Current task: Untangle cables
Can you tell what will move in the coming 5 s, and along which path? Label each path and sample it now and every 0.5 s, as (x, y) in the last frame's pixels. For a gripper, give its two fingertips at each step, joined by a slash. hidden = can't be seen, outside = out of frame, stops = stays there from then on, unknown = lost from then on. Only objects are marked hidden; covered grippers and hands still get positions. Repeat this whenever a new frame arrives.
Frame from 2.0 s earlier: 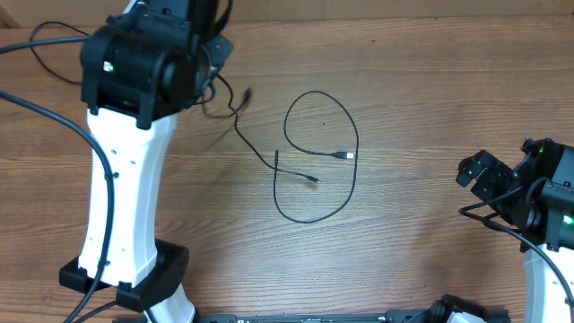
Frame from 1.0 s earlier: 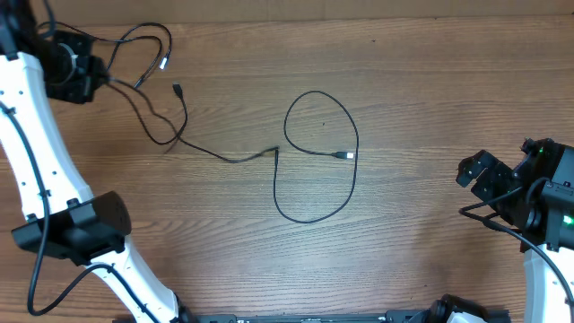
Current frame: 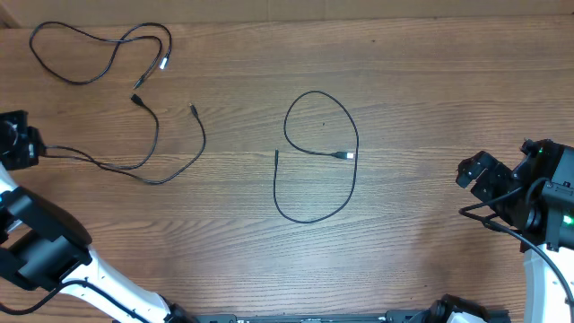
black cable with black plugs: (133, 153) (112, 159) stops
robot's left gripper: (45, 150)/(45, 150) outside (6, 147)/(12, 102) (80, 89)/(113, 60) (248, 80)/(291, 83) (285, 120)/(324, 127) (272, 132)/(312, 140) (263, 135)/(303, 142) (258, 146)/(297, 153) stops
robot's right gripper: (463, 165)/(502, 194) (462, 168)/(502, 196) (462, 167)/(502, 195) (462, 167)/(502, 195) (460, 167)/(500, 194) (458, 167)/(497, 195) (421, 170)/(452, 191) (405, 173)/(431, 191) (371, 172)/(400, 182) (367, 174)/(397, 187) (342, 185)/(371, 194)

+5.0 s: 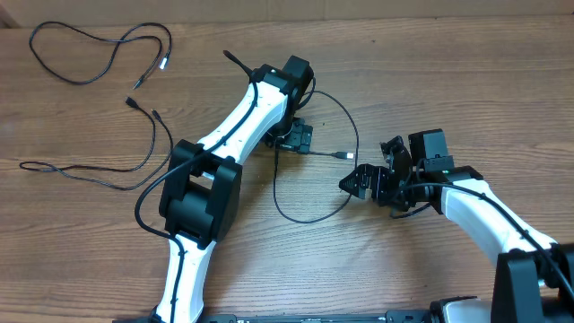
black cable with silver plug: (317, 159) (317, 159) (317, 159) (317, 159) (315, 158) (316, 156) (328, 149) (341, 153) (339, 161) (339, 160) (309, 142)
robot's left gripper: (258, 145)/(298, 151) (248, 141)/(287, 146) (245, 150)/(283, 155) (245, 151)/(283, 155) (245, 151)/(283, 155) (246, 162)/(284, 170) (251, 112)/(293, 123) (287, 106)/(310, 147) (309, 76)/(325, 125) (324, 112)/(324, 112) (307, 95)/(307, 95)
robot's right gripper: (342, 185)/(371, 194) (332, 178)/(357, 192) (319, 174)/(343, 188) (323, 161)/(346, 175) (333, 160)/(344, 166) (344, 167)/(344, 167) (365, 137)/(365, 137) (363, 131)/(363, 131) (356, 137)/(356, 137) (353, 137)/(353, 137) (348, 149)/(374, 134)

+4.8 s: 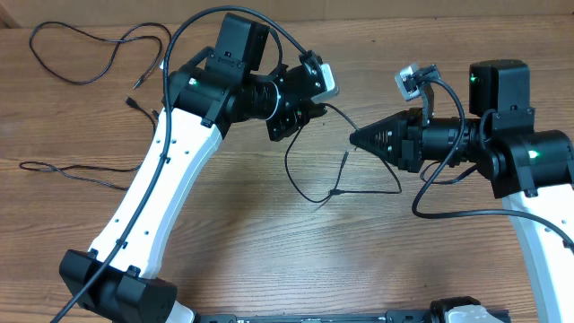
black cable with silver plug: (339, 160) (264, 115) (181, 166) (199, 203) (173, 210) (149, 220) (140, 223) (129, 222) (119, 223) (110, 224) (108, 215)
robot's left gripper: (323, 111)/(324, 112) (235, 82)/(235, 82) (183, 124)/(183, 124) (178, 163)/(178, 163) (129, 174)/(129, 174) (97, 197)/(97, 196) (85, 208)/(85, 208) (43, 226)/(43, 226) (0, 253)/outside (5, 247)/outside outside
robot's right gripper: (352, 139)/(356, 135) (354, 149)/(387, 137) (358, 146)/(394, 135) stops

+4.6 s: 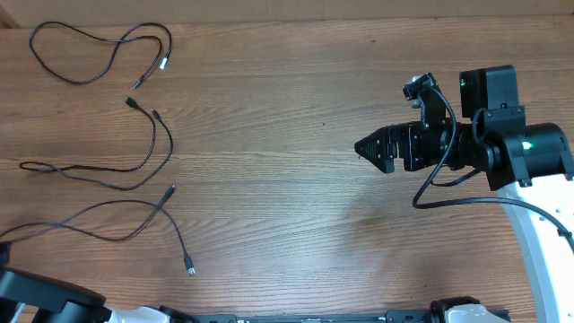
black cable with silver plug: (108, 224) (108, 213) (109, 202) (109, 195) stops
robot's left gripper: (8, 241)/outside outside (36, 143)/(62, 100) (161, 118)/(211, 115) (185, 117)/(238, 123) (185, 117)/(238, 123) (185, 117)/(238, 123) (181, 105)/(236, 111) (166, 125)/(224, 131) (168, 143)/(222, 149) (156, 166)/(211, 172)
robot's right gripper: (359, 147)/(395, 138) (359, 146)/(395, 136) (358, 142)/(395, 133) (374, 117)/(416, 121) (378, 122)/(422, 128) stops

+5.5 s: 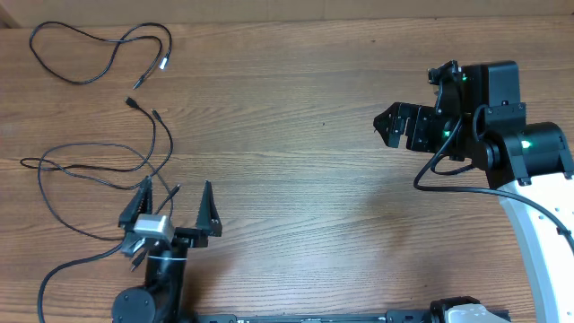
robot's left gripper: (154, 177)/(208, 181) (174, 189)/(220, 191) (157, 190)/(205, 189) stops
robot's right gripper: (378, 122)/(422, 128) (378, 122)/(422, 128) (378, 122)/(422, 128) (378, 122)/(422, 128) (378, 122)/(422, 128) (379, 122)/(423, 128) (414, 81)/(467, 78) (413, 98)/(464, 86) (406, 143)/(455, 126) (398, 173)/(442, 159) (402, 184)/(446, 178)

